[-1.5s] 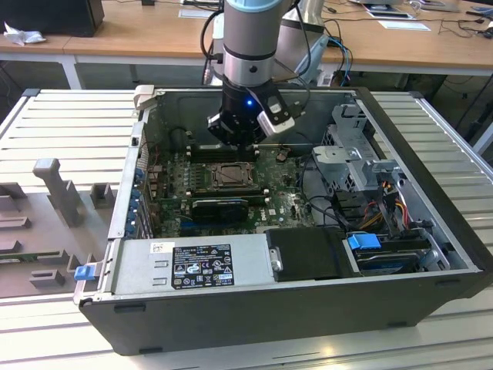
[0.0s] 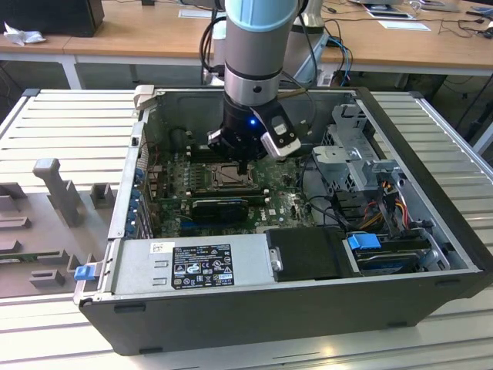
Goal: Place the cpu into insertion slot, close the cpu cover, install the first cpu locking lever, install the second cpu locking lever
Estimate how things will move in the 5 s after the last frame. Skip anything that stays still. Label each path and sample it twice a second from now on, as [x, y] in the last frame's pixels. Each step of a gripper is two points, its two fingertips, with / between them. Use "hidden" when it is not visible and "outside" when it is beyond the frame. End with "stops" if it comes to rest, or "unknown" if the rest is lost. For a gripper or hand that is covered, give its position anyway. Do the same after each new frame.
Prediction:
gripper: [242, 181]/[242, 181] [240, 182]/[240, 182] [233, 186]/[233, 186] [230, 188]/[230, 188] [227, 189]/[227, 189] [225, 189]/[225, 189] [222, 190]/[222, 190] [221, 191]/[221, 191] stops

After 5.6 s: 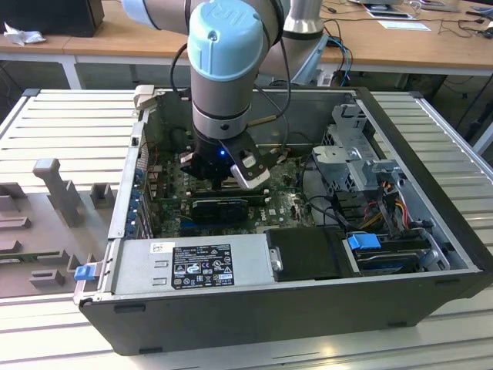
gripper: [217, 196]/[217, 196] [214, 196]/[213, 196] [213, 196]/[212, 196] [212, 197]/[212, 197] [212, 195]/[211, 195] [211, 192]/[211, 192] [211, 180]/[211, 180] [218, 179]/[217, 179] [226, 178]/[225, 178] [227, 179]/[227, 179] [230, 185]/[230, 185]

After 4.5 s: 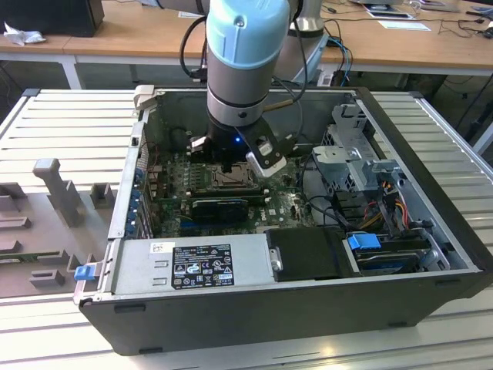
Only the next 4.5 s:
gripper: [227, 179]/[227, 179] [230, 185]/[230, 185] [222, 188]/[222, 188] [218, 195]/[218, 195] [214, 199]/[214, 199] [213, 201]/[213, 201] [212, 200]/[212, 200] [212, 199]/[211, 199] stops

